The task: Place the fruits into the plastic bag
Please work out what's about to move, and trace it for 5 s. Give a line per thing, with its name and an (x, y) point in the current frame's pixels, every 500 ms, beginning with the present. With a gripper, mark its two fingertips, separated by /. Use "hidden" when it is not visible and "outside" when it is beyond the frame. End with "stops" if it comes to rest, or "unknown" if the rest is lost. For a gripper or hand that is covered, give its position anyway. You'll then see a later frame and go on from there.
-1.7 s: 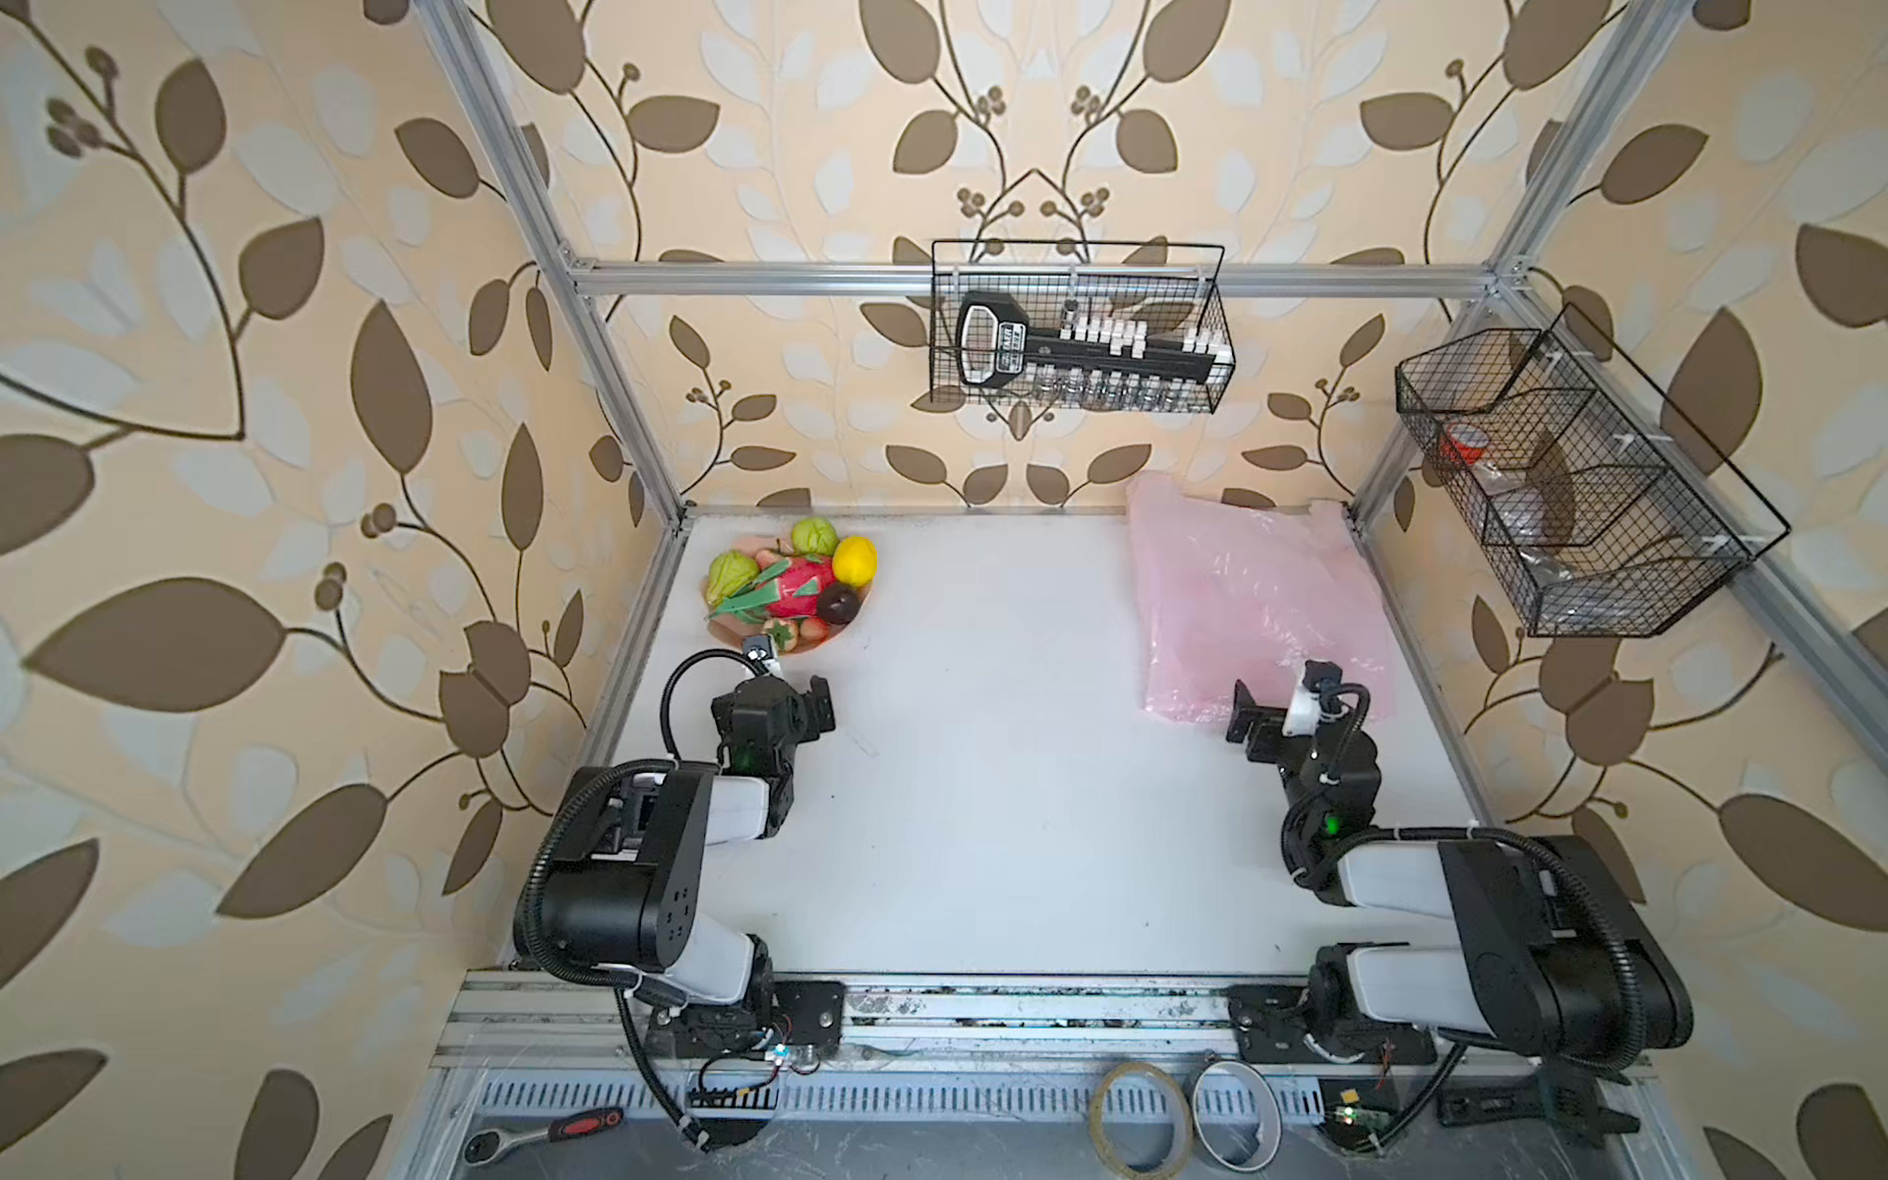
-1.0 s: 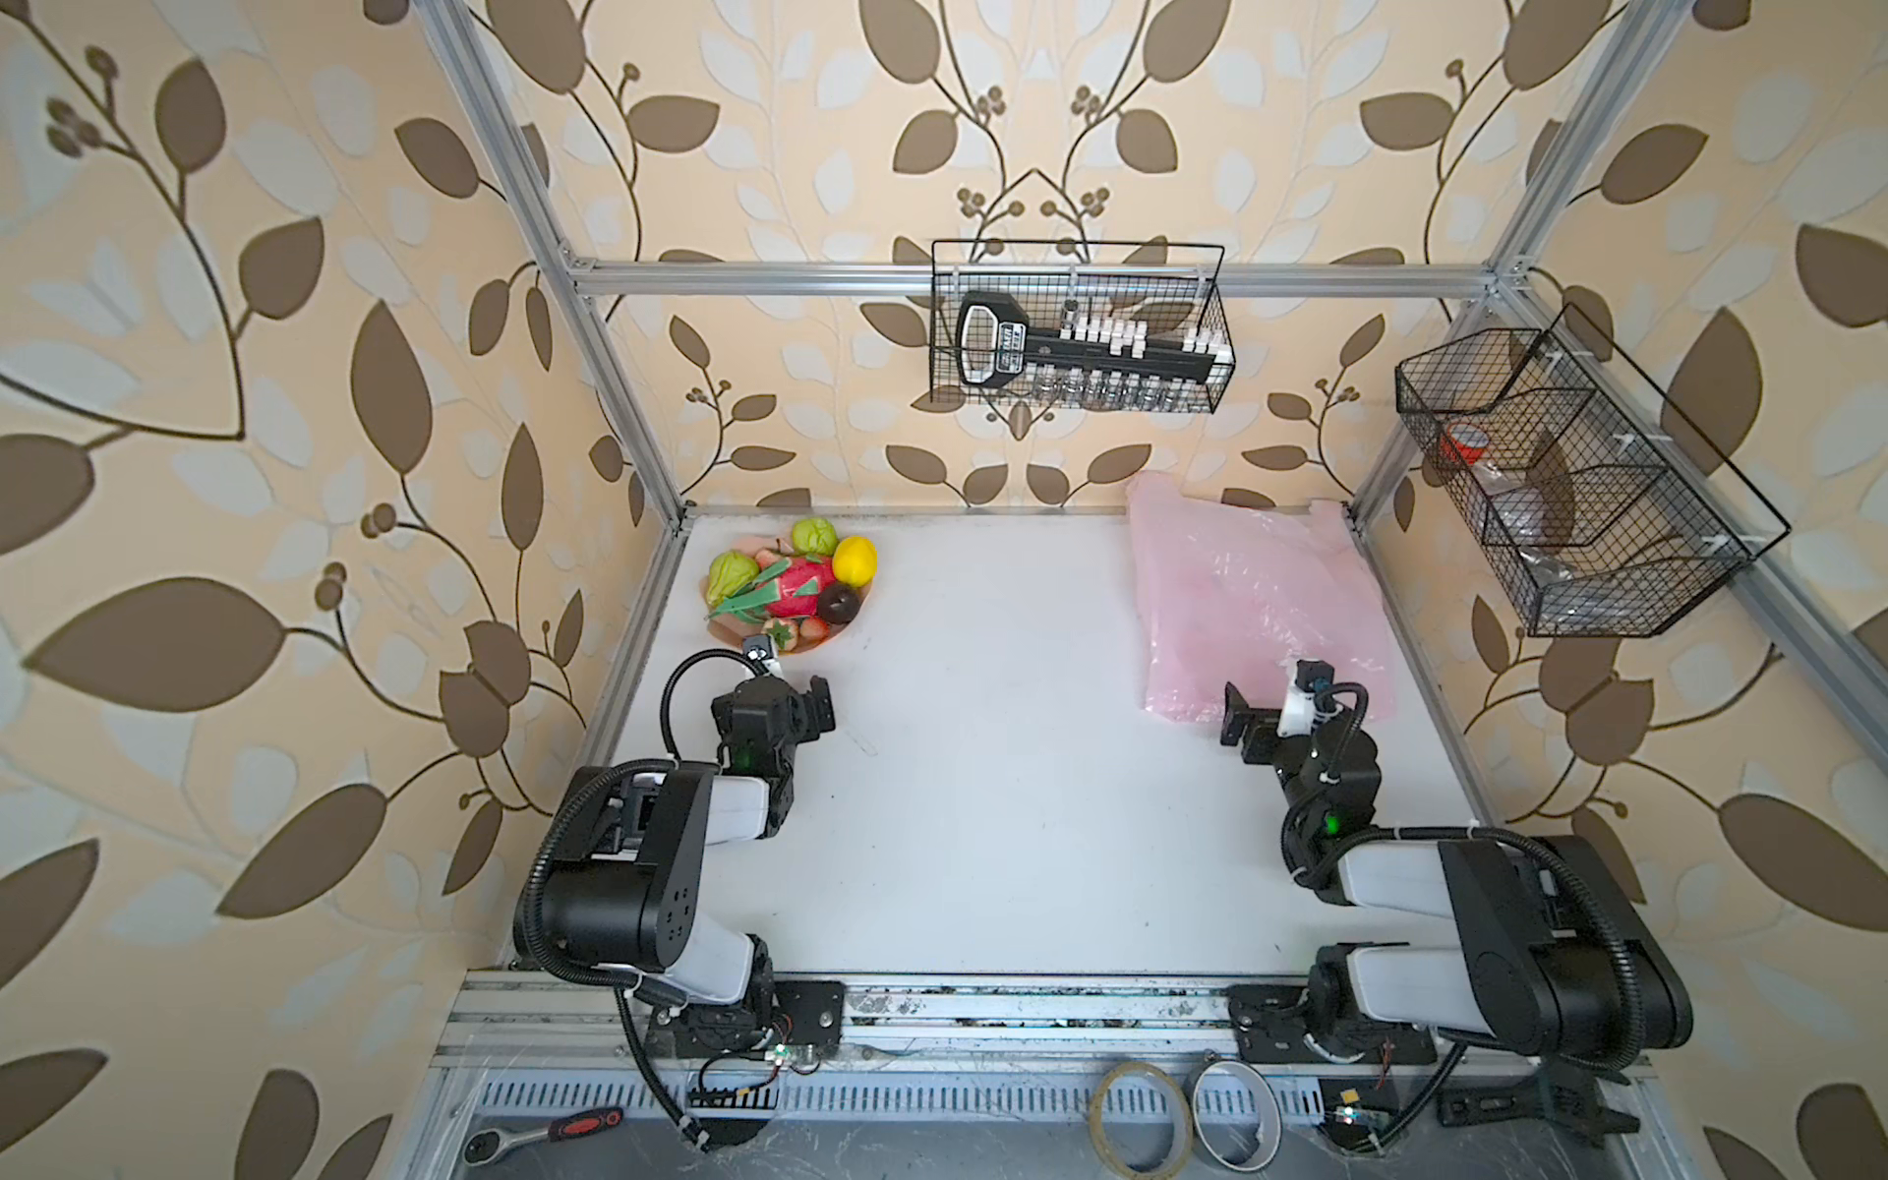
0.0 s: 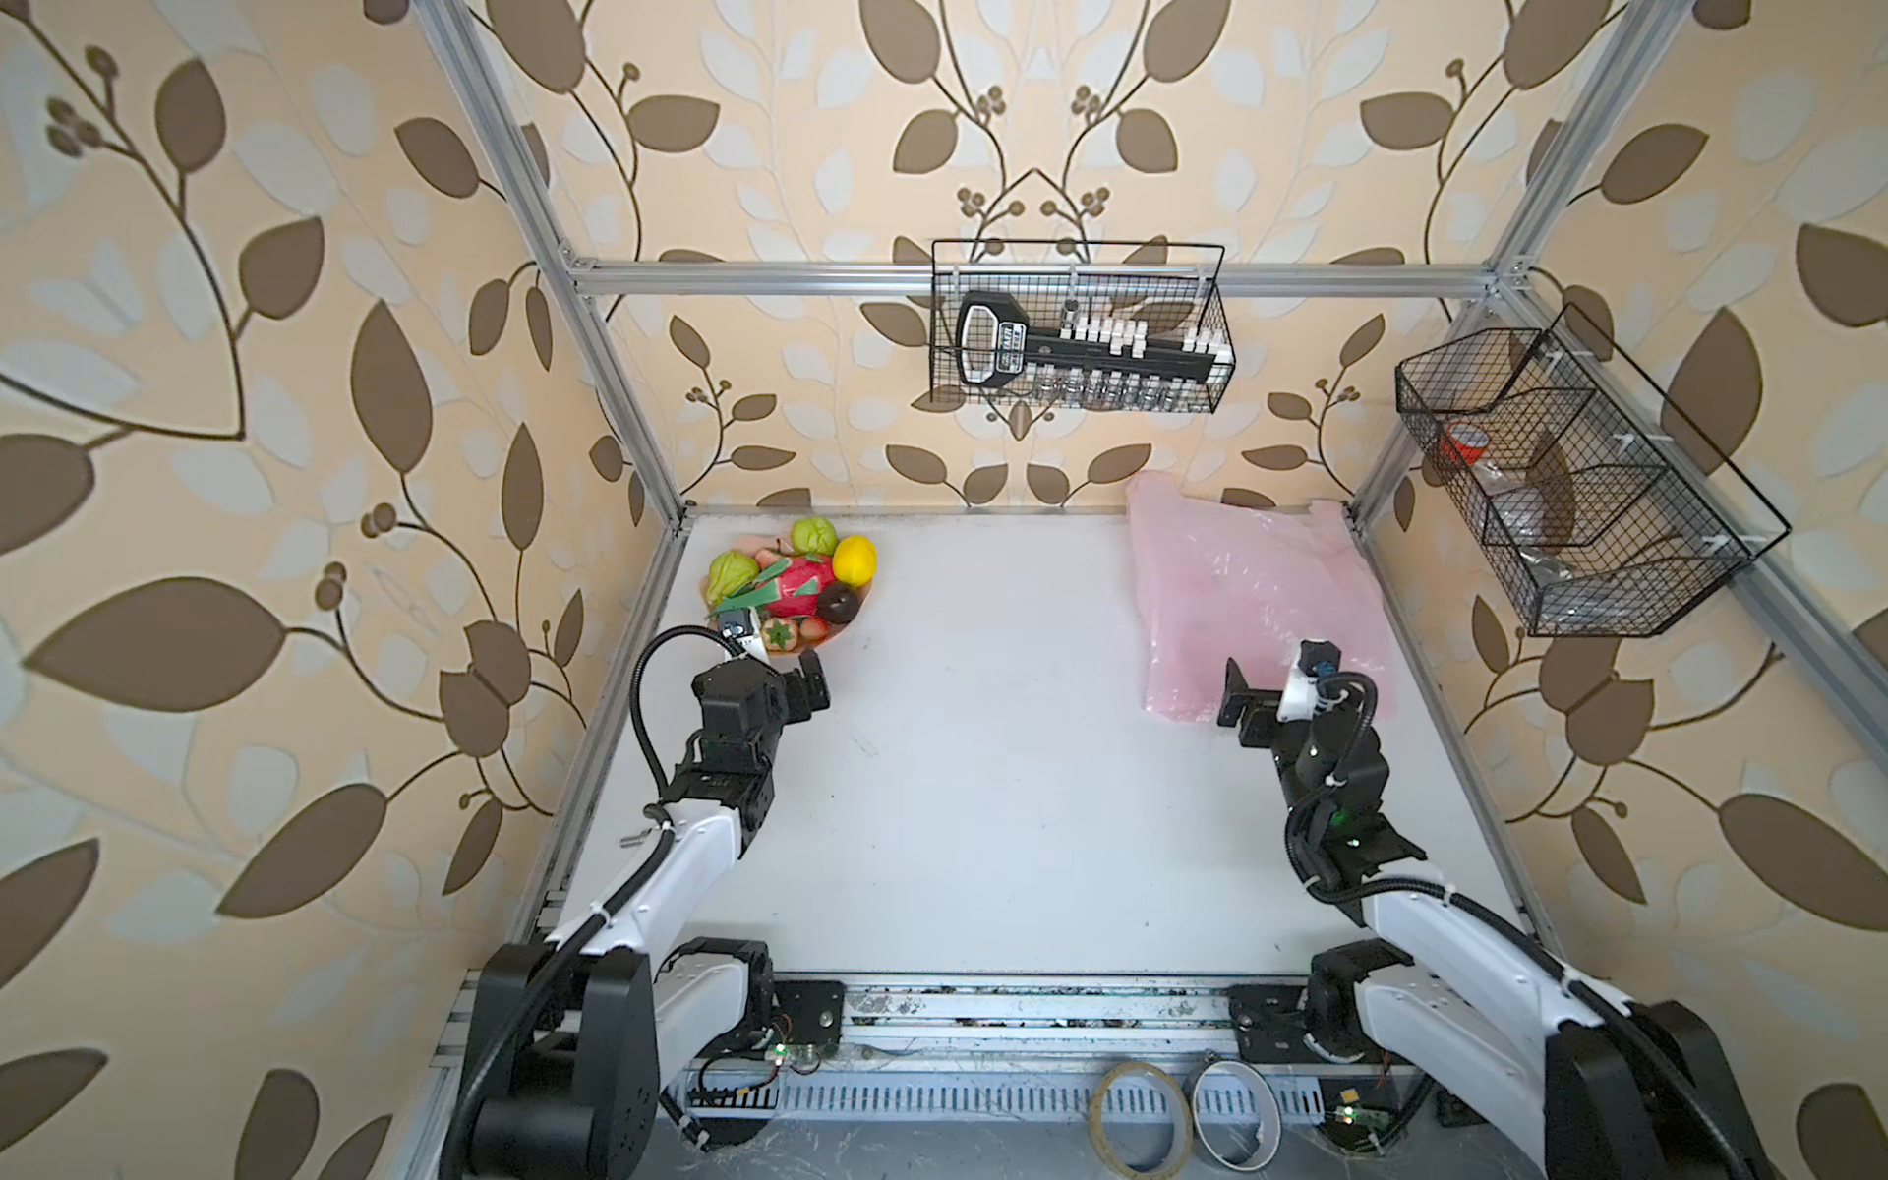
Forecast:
pink plastic bag: (1257, 608) (1257, 608) (1257, 608) (1257, 608) (1257, 608) (1260, 606) (1250, 612) (1203, 643) (1142, 684) (1108, 695) (1116, 674)
robot's left gripper: (733, 666)/(807, 652) (778, 673)/(853, 657) (800, 731)/(876, 719) (811, 740)/(886, 731) (819, 743)/(893, 738) (823, 751)/(895, 745) (816, 753)/(891, 743) (814, 729)/(887, 705) (816, 689)/(890, 662) (868, 650)/(938, 646) (877, 695)/(944, 692)
robot's right gripper: (1231, 662)/(1313, 665) (1237, 687)/(1314, 701) (1224, 755)/(1300, 767) (1168, 702)/(1249, 707) (1133, 651)/(1201, 648) (1155, 650)/(1187, 646) (1169, 660)/(1171, 660) (1116, 712)/(1118, 711) (1101, 819)/(1102, 817) (1154, 824)/(1154, 822) (1229, 780)/(1246, 734)

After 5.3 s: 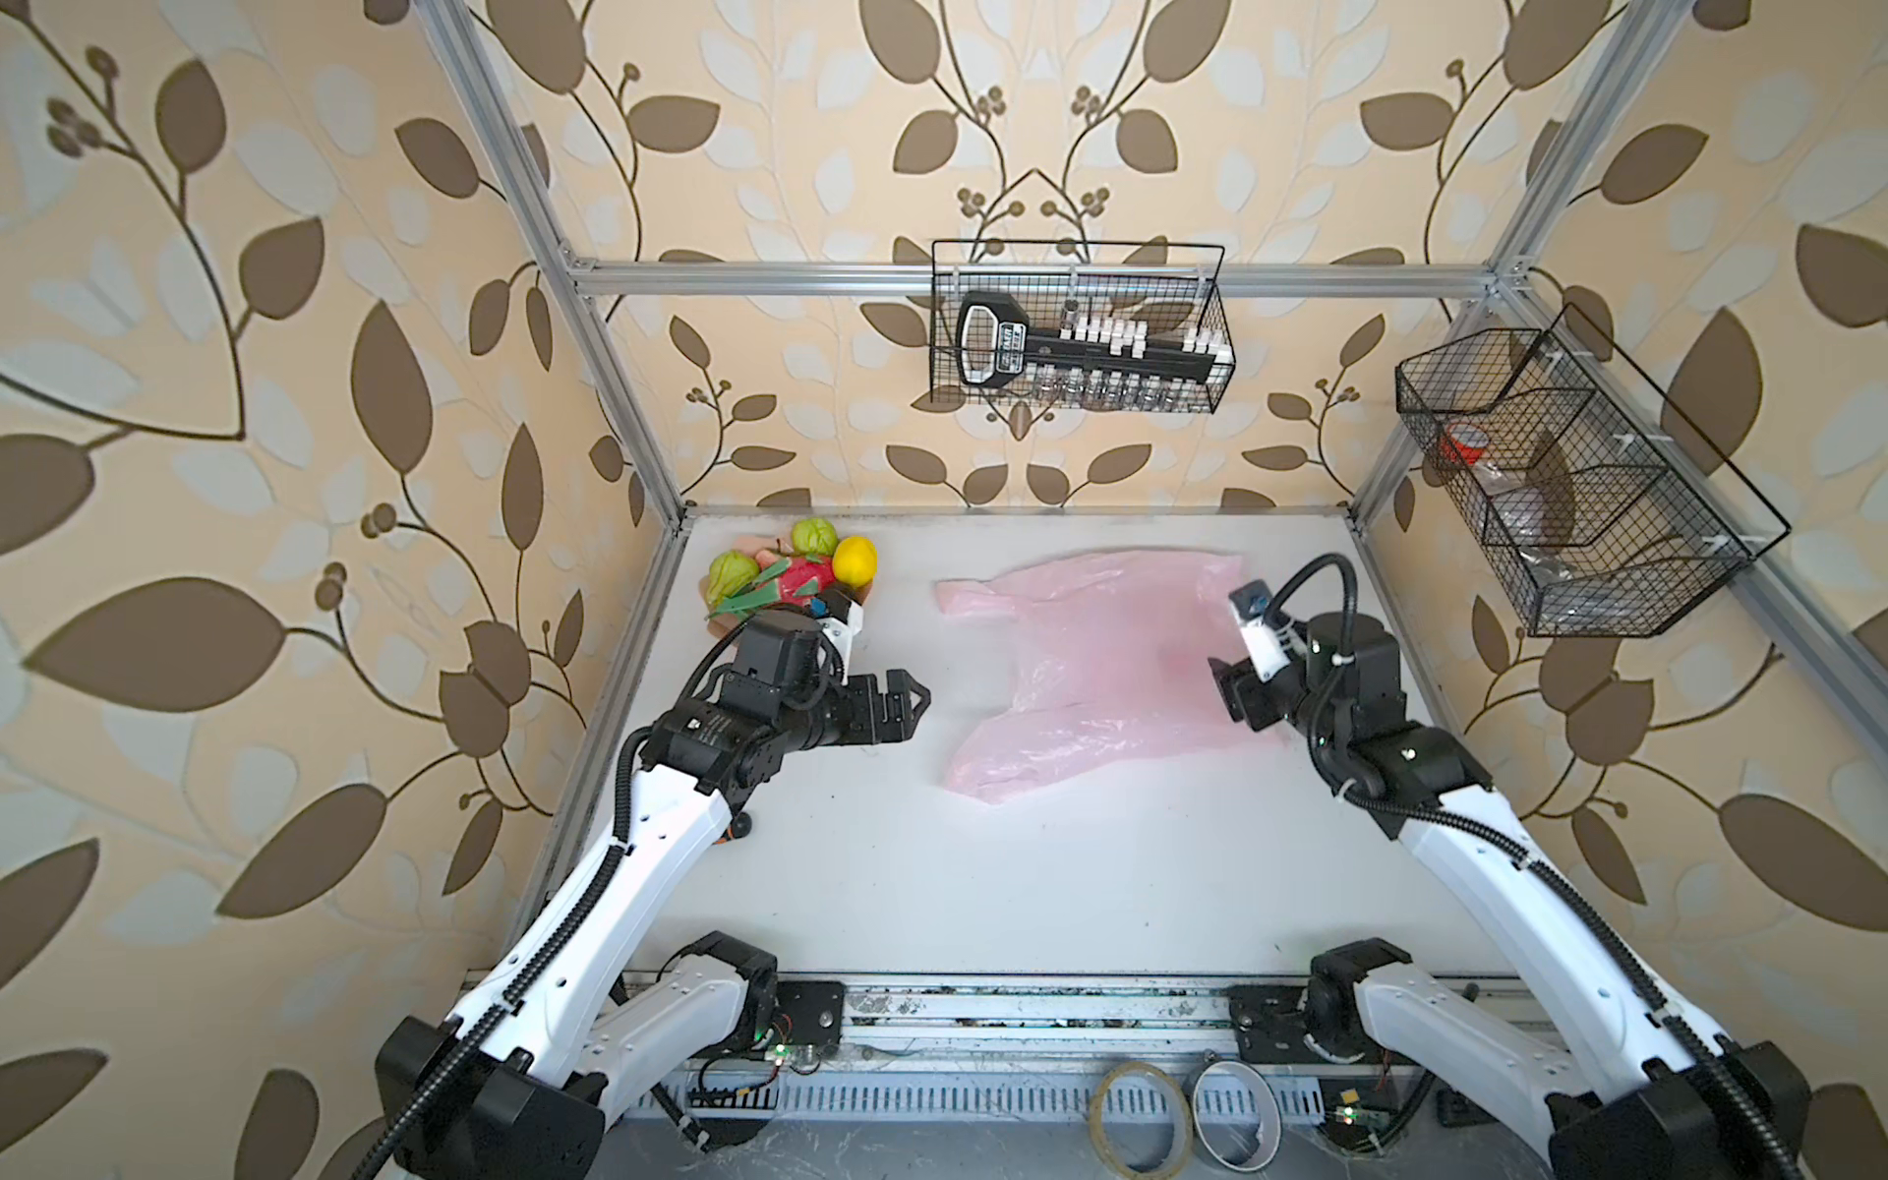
robot's left gripper: (856, 700)/(925, 696) (821, 714)/(896, 706) (799, 723)/(877, 714) (796, 727)/(874, 716) (792, 727)/(871, 713) (794, 734)/(872, 719) (796, 743)/(873, 728) (798, 751)/(875, 736) (805, 743)/(880, 728) (846, 729)/(915, 715) (845, 706)/(911, 683)
robot's right gripper: (1210, 662)/(1264, 632) (1092, 621)/(1157, 615) (1002, 676)/(1066, 659) (991, 692)/(1051, 671) (1014, 727)/(1070, 702) (1056, 723)/(1092, 708) (1081, 705)/(1085, 704) (1091, 699)/(1093, 698) (1115, 654)/(1117, 654) (1107, 621)/(1109, 622) (1117, 613)/(1119, 613)

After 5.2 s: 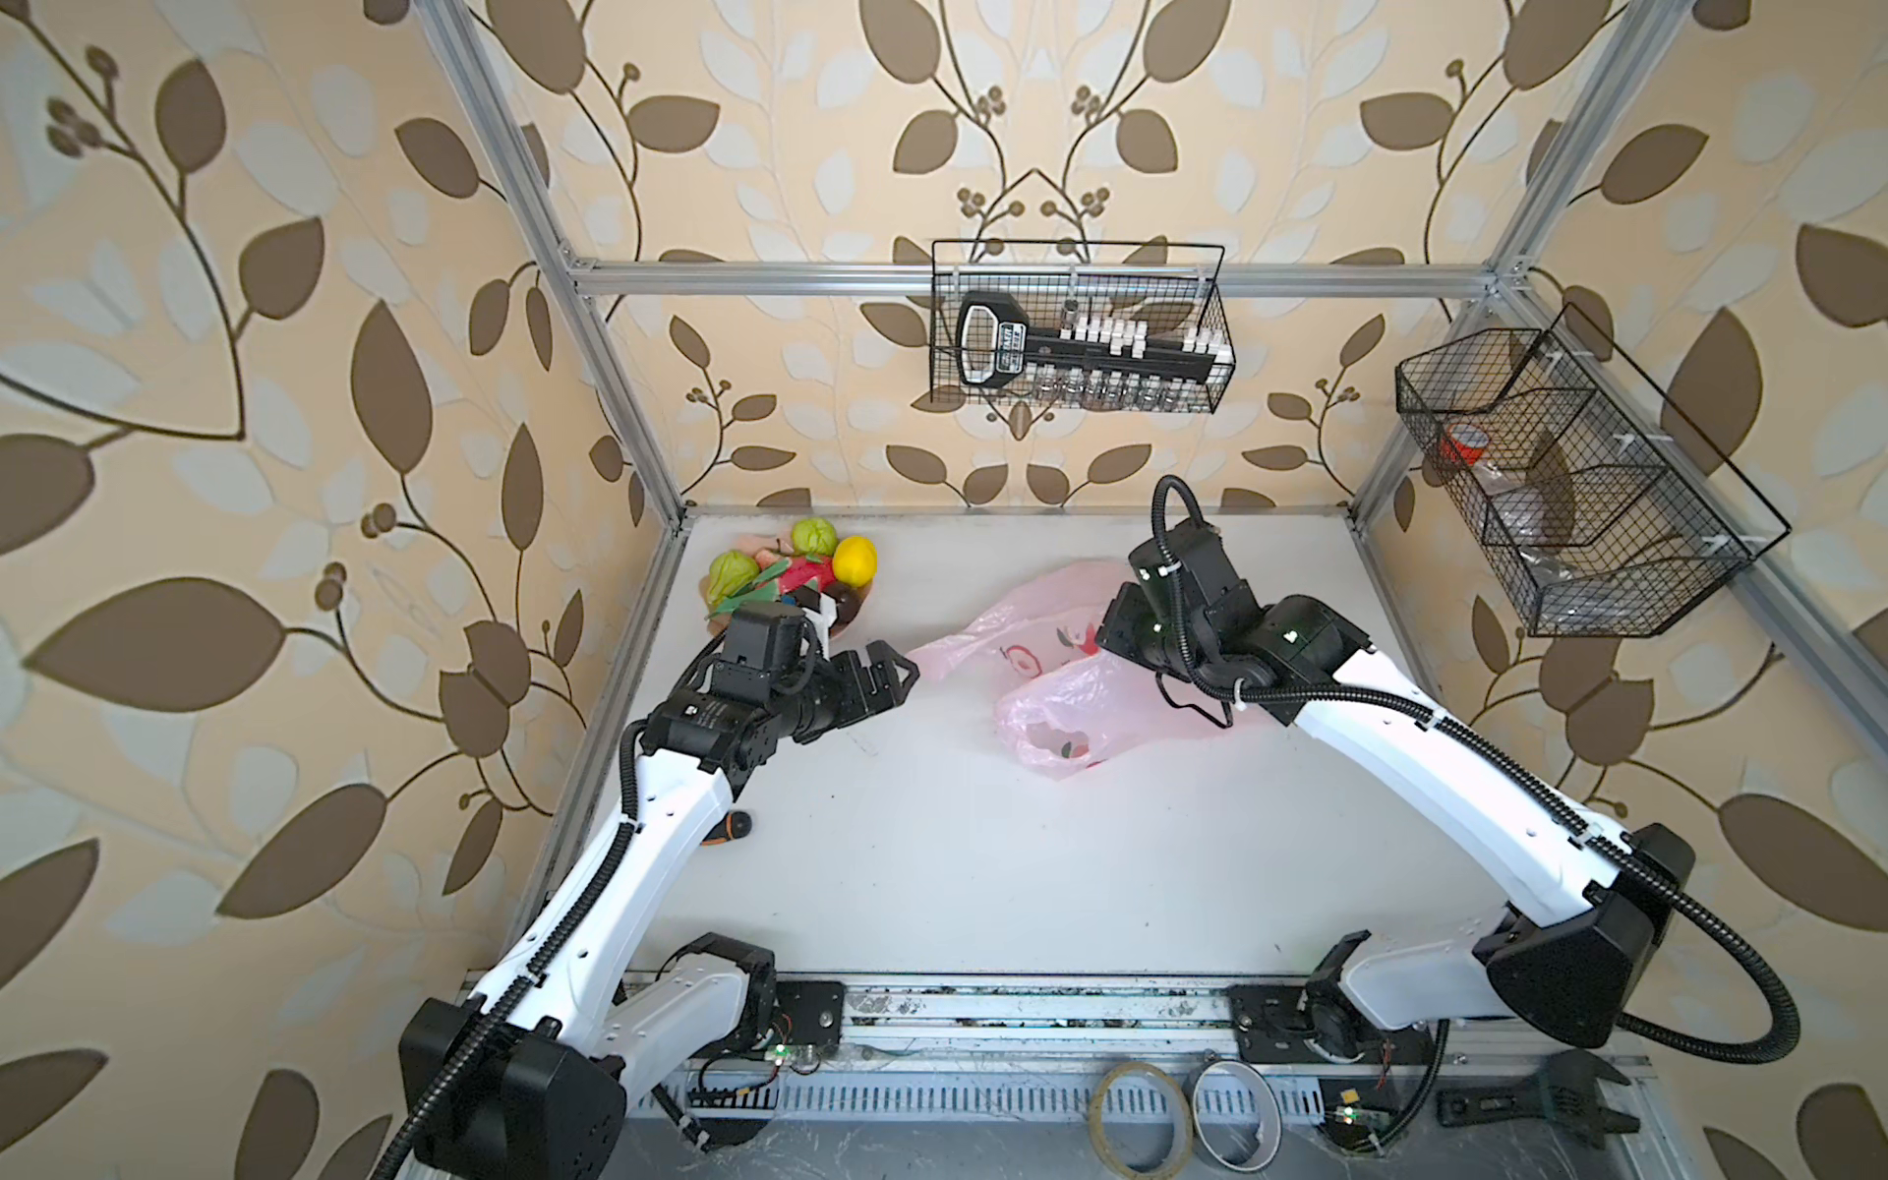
pink plastic bag: (1100, 661) (1100, 661) (1106, 664) (1107, 674) (1108, 683) (1109, 693) (1113, 702) (1117, 707) (1118, 708) (1114, 699) (1121, 684)
robot's left gripper: (853, 698)/(915, 671) (919, 677)/(973, 659) (995, 659)/(1040, 623) (1027, 651)/(1058, 597) (1056, 619)/(1057, 617) (1068, 628)/(1069, 627) (1071, 629)/(1073, 627) (1070, 631)/(1071, 629) (1069, 631)/(1070, 630) (1069, 632)/(1070, 631) (1100, 591)/(1119, 577)
robot's right gripper: (1112, 622)/(1114, 622) (1106, 622)/(1108, 623) (1109, 626)/(1110, 626) (1094, 632)/(1096, 633) (1096, 649)/(1098, 650) (1098, 677)/(1123, 683) (1092, 714)/(1148, 718) (1083, 717)/(1143, 718) (1097, 718)/(1154, 718) (1130, 728)/(1132, 728) (1125, 706)/(1127, 707)

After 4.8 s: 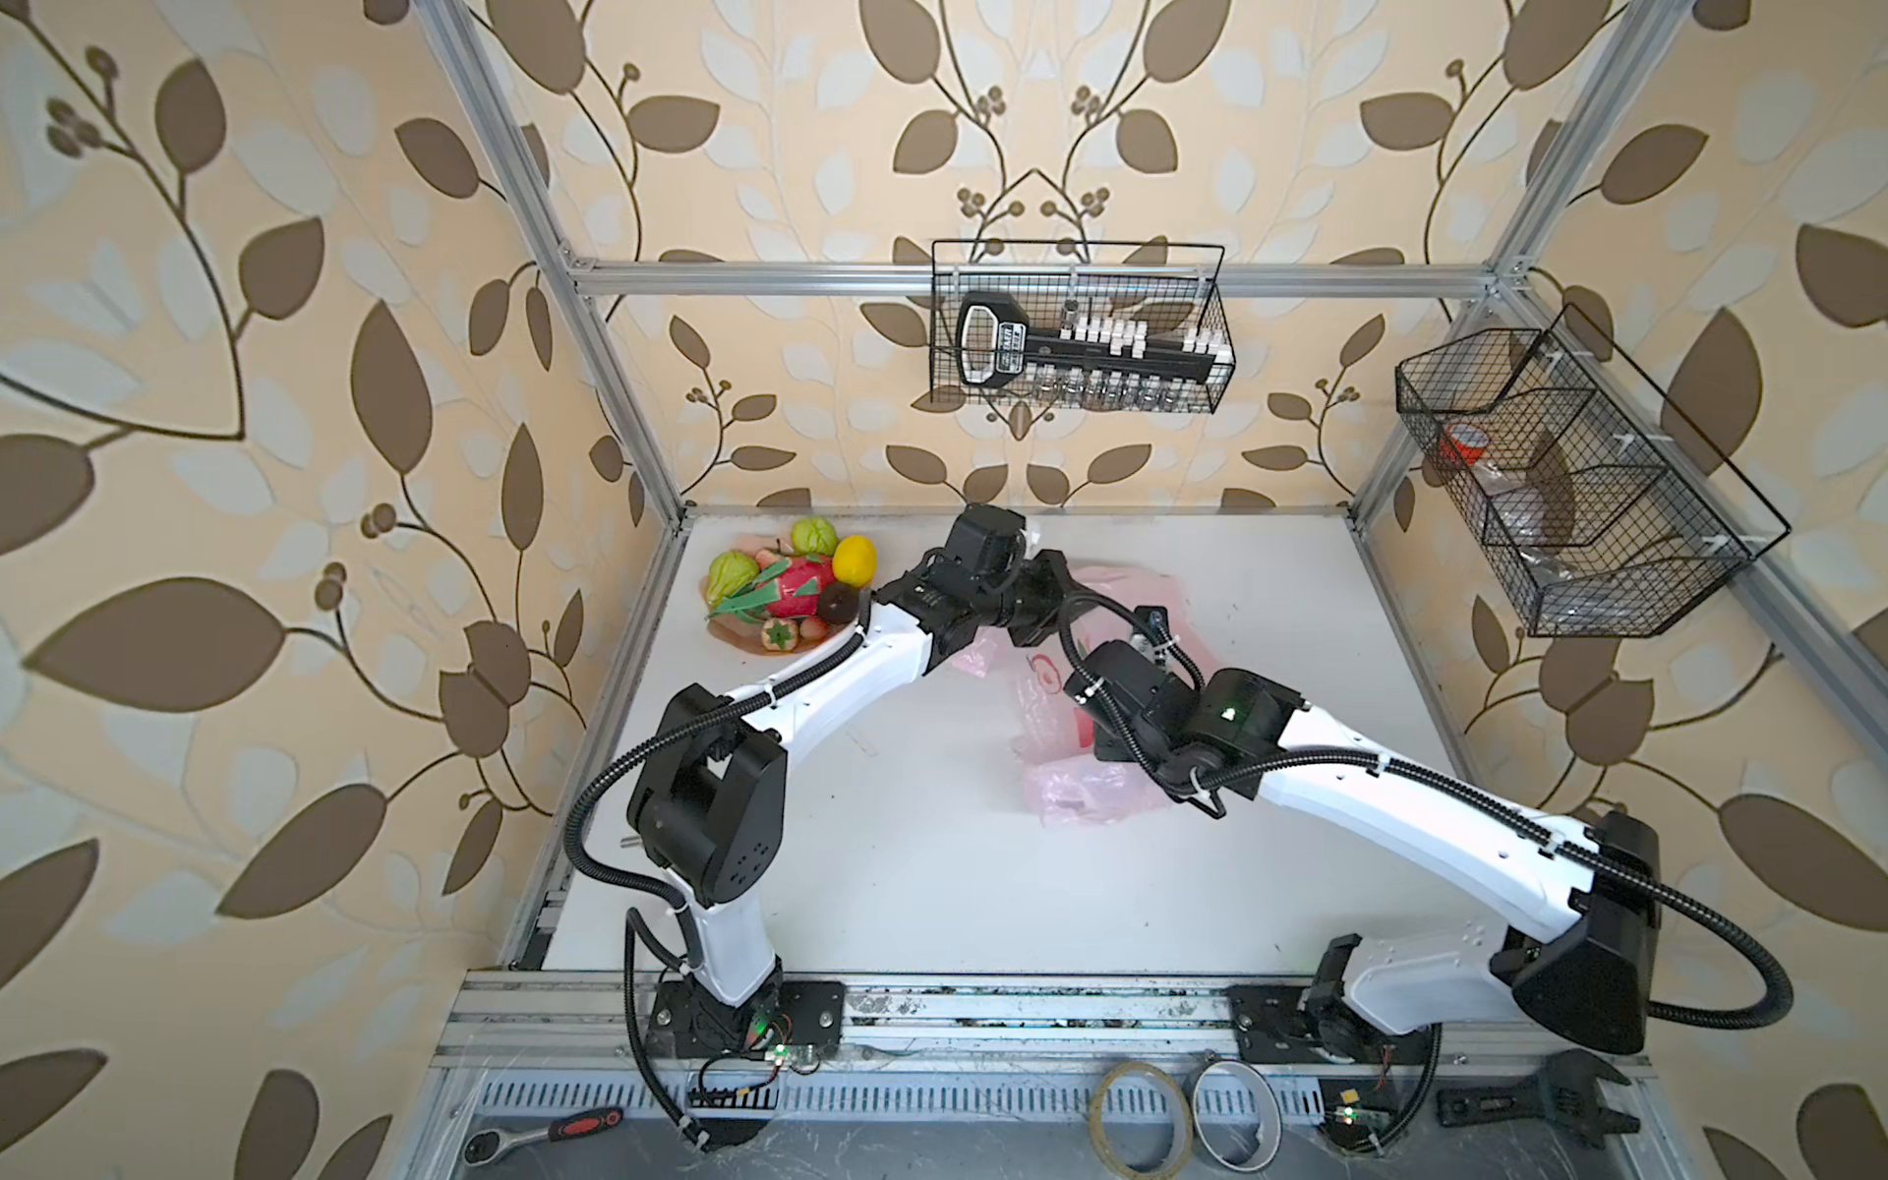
pink plastic bag: (1109, 690) (1139, 676) (1130, 667) (1118, 667) (1107, 667) (1094, 667) stops
robot's left gripper: (1094, 596)/(1096, 595) (1099, 571)/(1150, 535) (1075, 564)/(1127, 525) (1050, 624)/(1099, 593) (913, 574)/(952, 529) (854, 693)/(885, 629) (853, 716)/(876, 648) (766, 688)/(772, 640) (754, 650)/(763, 608) (779, 607)/(804, 573) (817, 604)/(856, 589)
robot's right gripper: (1127, 715)/(1129, 715) (1136, 674)/(1138, 675) (1125, 671)/(1126, 672) (1117, 681)/(1119, 682) (1111, 680)/(1112, 681) (1093, 667)/(1094, 668) stops

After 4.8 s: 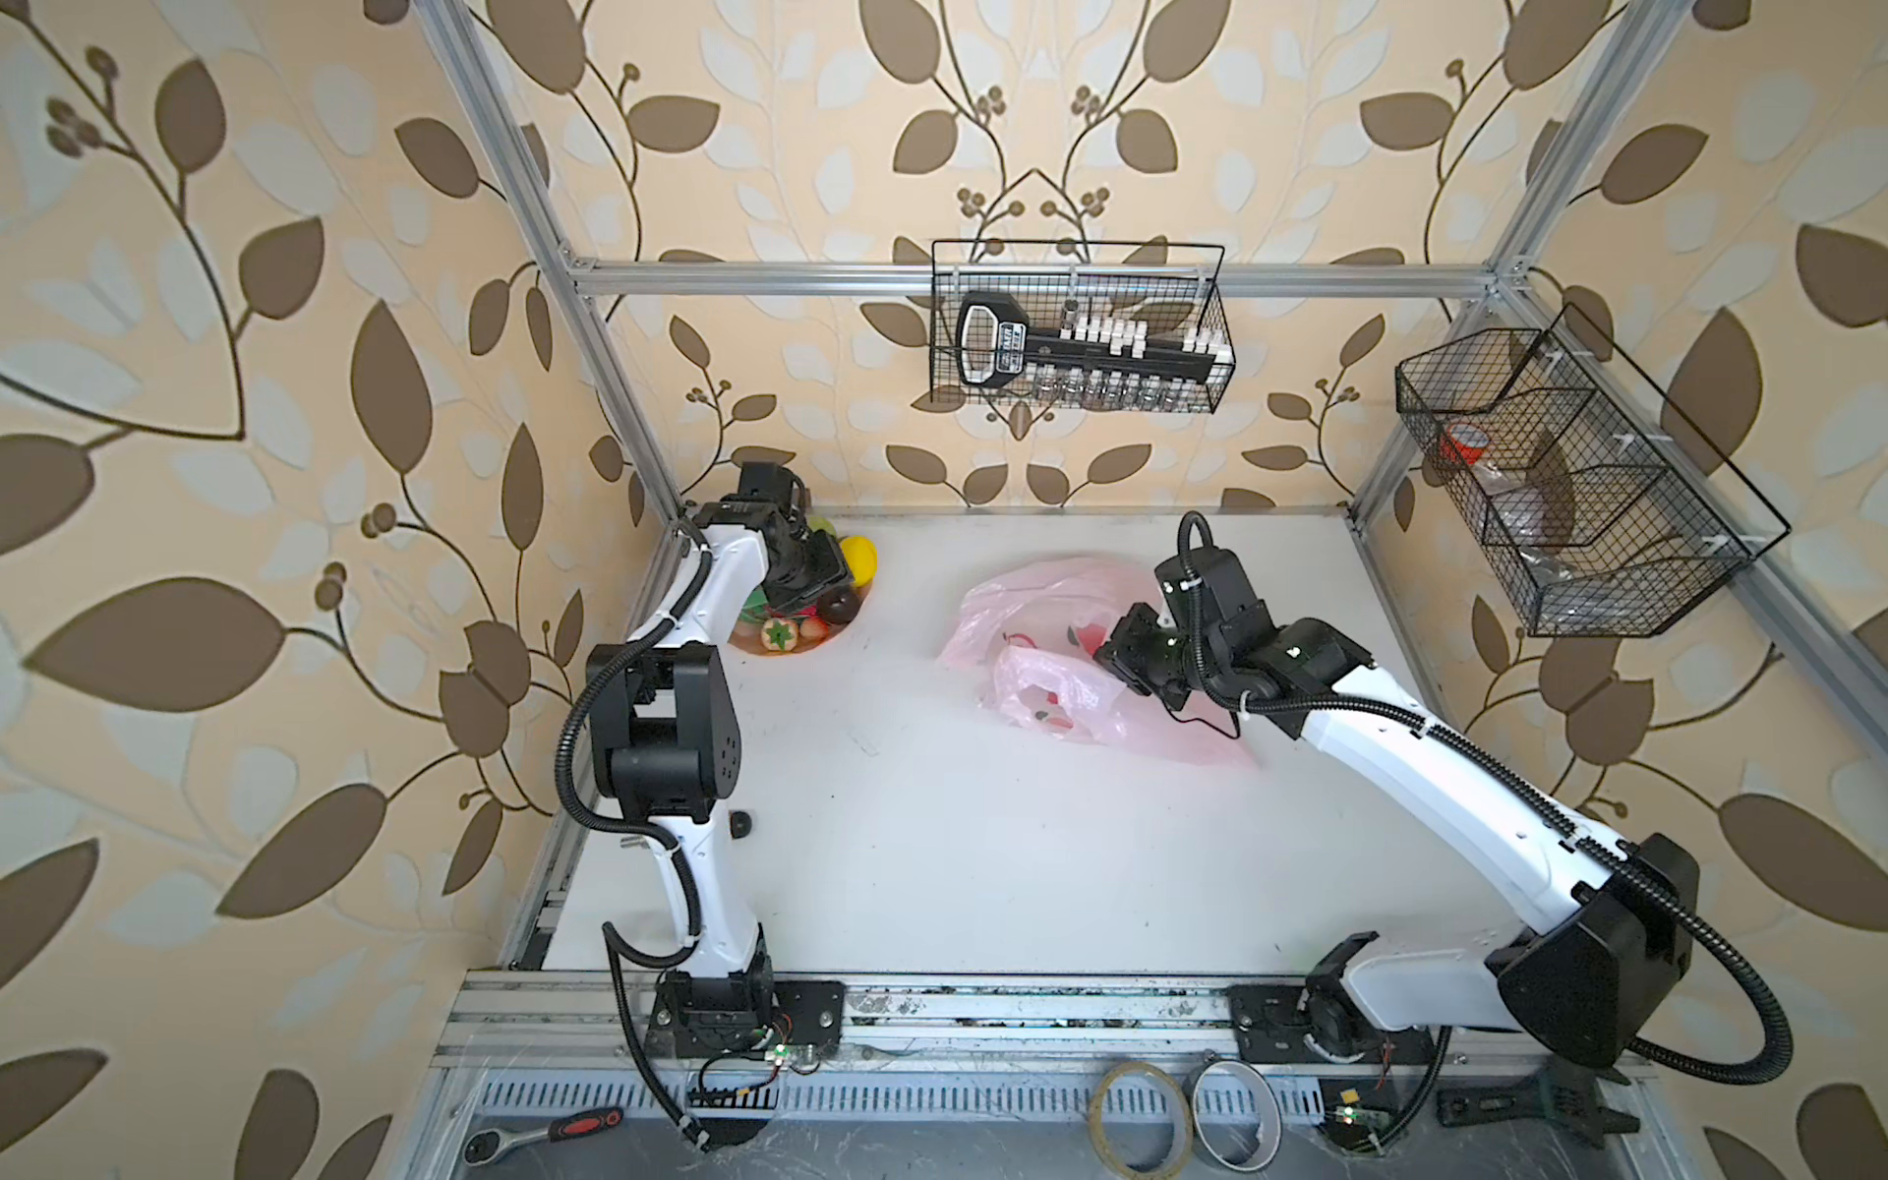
dark purple round fruit: (838, 605) (838, 605) (838, 605) (838, 605) (838, 596) (844, 558) (924, 610) (977, 637) (1016, 667) hidden hidden
robot's left gripper: (813, 597)/(849, 577) (816, 607)/(858, 598) (811, 613)/(862, 604) (819, 608)/(860, 600) (818, 603)/(859, 595) (822, 563)/(862, 547) (921, 636)/(956, 615) (960, 658)/(992, 637) (1018, 684)/(1052, 670) (1036, 722)/(1073, 727) (1042, 726)/(1079, 744)

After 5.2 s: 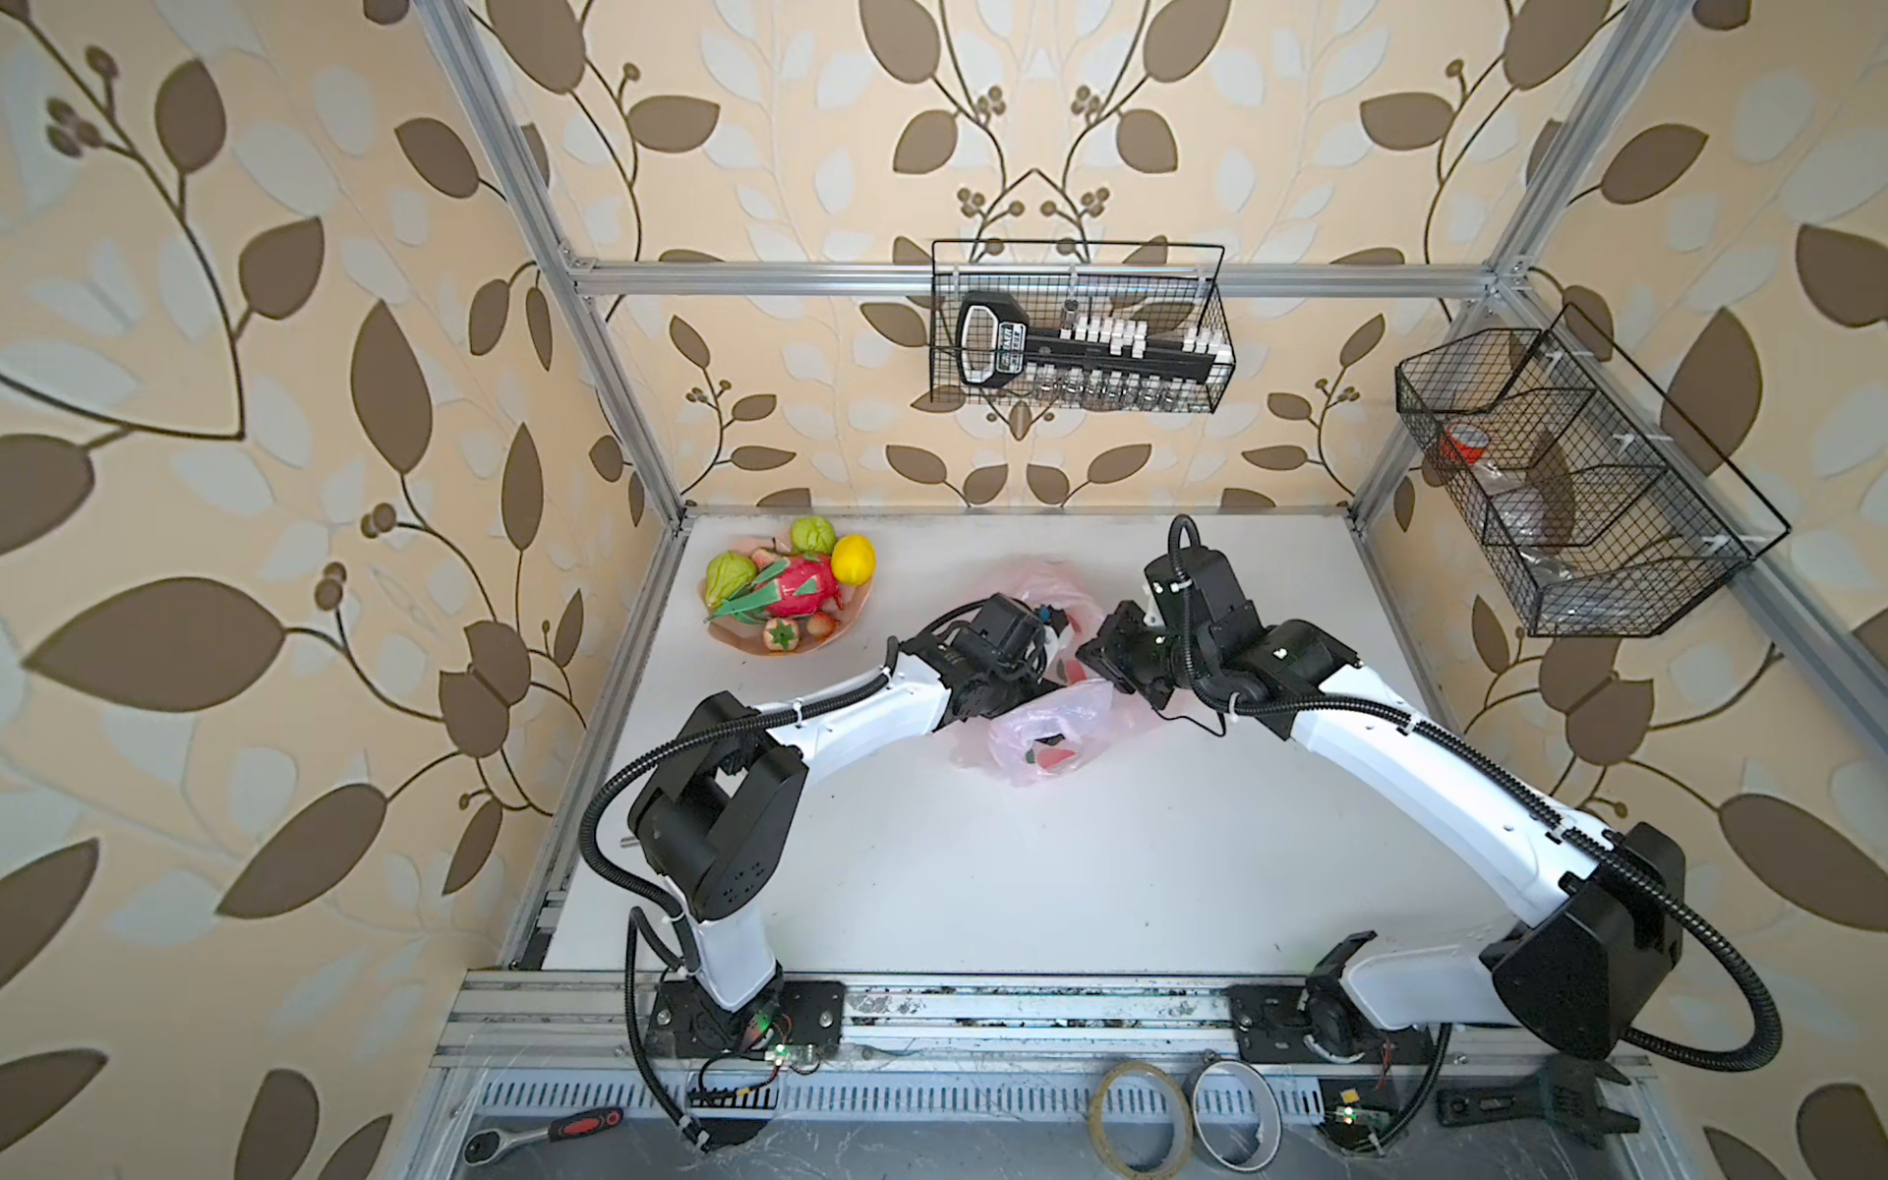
robot's left gripper: (1039, 706)/(1076, 721) (1063, 702)/(1097, 708) (1064, 712)/(1118, 715) (1040, 675)/(1097, 678) (1019, 691)/(1075, 704) (958, 684)/(1015, 697) (866, 627)/(933, 617) (838, 606)/(910, 604) (823, 586)/(893, 586) (813, 560)/(882, 562) (813, 545)/(879, 549)

